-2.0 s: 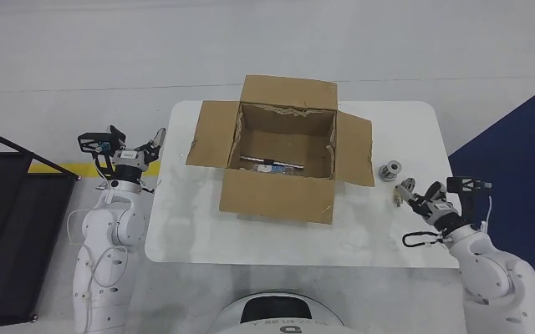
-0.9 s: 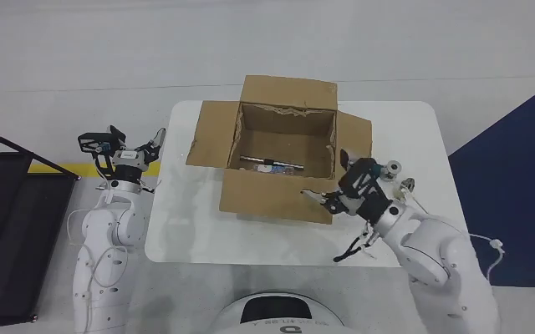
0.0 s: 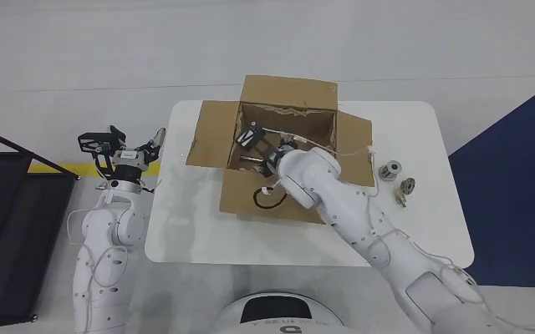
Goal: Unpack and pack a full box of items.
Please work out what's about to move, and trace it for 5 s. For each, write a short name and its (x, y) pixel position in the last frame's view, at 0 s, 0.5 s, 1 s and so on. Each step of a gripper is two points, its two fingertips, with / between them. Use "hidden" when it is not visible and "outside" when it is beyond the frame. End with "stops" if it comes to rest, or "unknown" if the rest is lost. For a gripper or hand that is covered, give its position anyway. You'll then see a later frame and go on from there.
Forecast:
open cardboard box: (283, 151) (283, 151) (282, 164) (282, 174) stops
clear plastic water bottle: (267, 170) (267, 170) (266, 183) (264, 195) (262, 194) (264, 188) (271, 177) (313, 151) (381, 149) (431, 175) (440, 191)
long metal rod: (272, 162) (272, 162) (271, 175) (271, 186) (271, 184) (270, 180) stops
robot's right gripper: (253, 172)/(286, 136) (272, 165)/(302, 139) (268, 194)/(290, 157) (281, 208)/(298, 172) (274, 210)/(286, 173) (271, 200)/(280, 177) (269, 189)/(280, 165) (286, 166)/(307, 143) (389, 169)/(416, 166) (405, 174)/(430, 177) (420, 207)/(443, 212)

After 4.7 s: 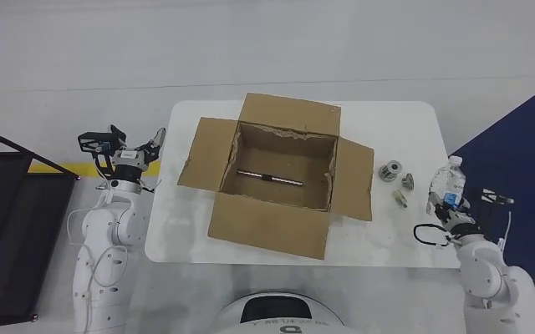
clear plastic water bottle: (446, 187) (437, 193) (428, 200) (426, 203) stops
round metal flange: (407, 181) (407, 182) (406, 183) (403, 182) (403, 183) (407, 183) (411, 180) (411, 176) (410, 172) stops
robot's right gripper: (429, 192)/(453, 199) (418, 206)/(441, 211) (409, 203)/(439, 207) (417, 193)/(464, 201) (400, 191)/(448, 187) (304, 194)/(346, 153) (264, 201)/(289, 160) (267, 195)/(280, 167) (267, 190)/(275, 172) (269, 186)/(273, 177) (269, 177)/(269, 176)

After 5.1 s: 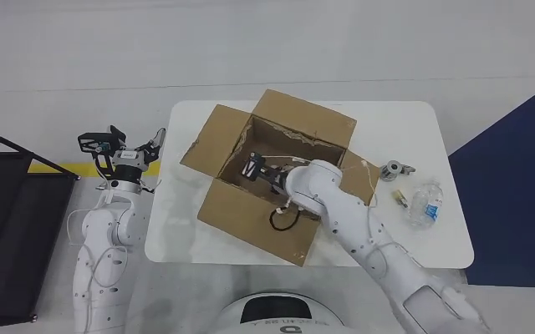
open cardboard box: (281, 173) (281, 173) (281, 173) (281, 173) (281, 173) (281, 173) (281, 173) (281, 173) (281, 173) (272, 171) (261, 169)
long metal rod: (271, 181) (275, 170) (331, 181) (387, 193) (397, 203) (386, 211) (388, 210) (387, 210) (388, 210) hidden hidden
round metal flange: (407, 170) (409, 170) (410, 173) (412, 177) (412, 180) stops
robot's right gripper: (271, 178)/(271, 177) (274, 174)/(275, 173) (324, 142)/(325, 141) (409, 185)/(410, 184) (393, 202)/(394, 202) (378, 204)/(379, 204) (383, 206)/(384, 206) (376, 208)/(390, 204) (396, 193)/(433, 194) (352, 191)/(396, 177) (320, 172)/(353, 151)

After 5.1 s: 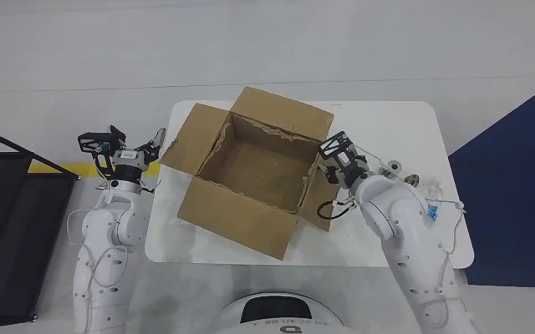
long metal rod: hidden hidden (388, 210) (388, 210) (388, 210) (388, 209) (386, 204) (371, 186) (341, 177) (297, 166) (272, 156)
robot's left gripper: (112, 128)/(166, 130) (112, 128)/(166, 130) (112, 128)/(166, 130) (112, 128)/(166, 130) (112, 128)/(166, 130) (112, 128)/(166, 130) (112, 128)/(166, 130) (112, 128)/(166, 130) (104, 131)/(158, 132) (148, 136)/(194, 143) (170, 148)/(211, 161)
robot's right gripper: (315, 170)/(349, 148) (338, 169)/(389, 151) (361, 184)/(407, 170) (378, 203)/(405, 192) (377, 204)/(392, 197) (378, 205)/(386, 202) (383, 200)/(384, 199) (360, 177)/(361, 176) (352, 175)/(353, 174) (275, 169)/(275, 168) (262, 152)/(263, 151)

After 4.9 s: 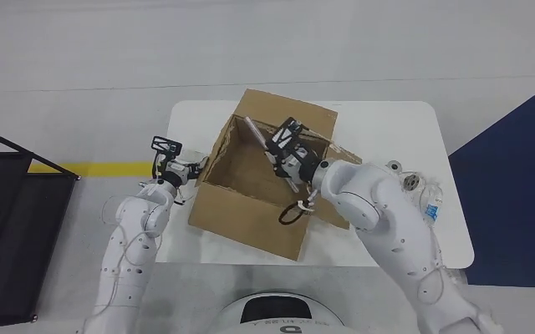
long metal rod: (272, 154) (272, 164) (273, 173) stops
small brass fitting: hidden hidden (400, 199) hidden hidden hidden hidden (400, 199) (400, 199) (400, 199) (368, 190)
robot's left gripper: (170, 147)/(211, 160) (159, 146)/(202, 156) stops
robot's right gripper: (265, 152)/(266, 151) (255, 167)/(256, 166) (263, 163)/(264, 162) (264, 170)/(270, 164) (261, 150)/(277, 136) (355, 166)/(390, 158) (361, 176)/(404, 164) (386, 192)/(418, 180) (392, 197)/(411, 190) (396, 200)/(399, 198) (385, 182)/(388, 181)

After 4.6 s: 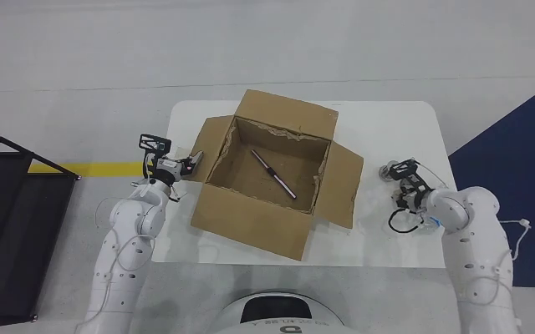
small brass fitting: (400, 199) (360, 188) (321, 178) (287, 174) hidden hidden (284, 163) (278, 169) stops
round metal flange: (411, 182) (412, 180) (413, 178) (413, 176) (412, 173) (411, 171) (410, 170) (410, 170) (411, 171) (412, 174) (413, 176)
robot's right gripper: (396, 197)/(398, 196) (379, 180)/(382, 179) (343, 173)/(345, 170) (270, 170)/(272, 168) (270, 167)/(272, 165) (257, 172)/(274, 158) (305, 172)/(331, 152) (326, 173)/(367, 151) (424, 188)/(465, 203) (412, 197)/(453, 213) (417, 200)/(444, 210)

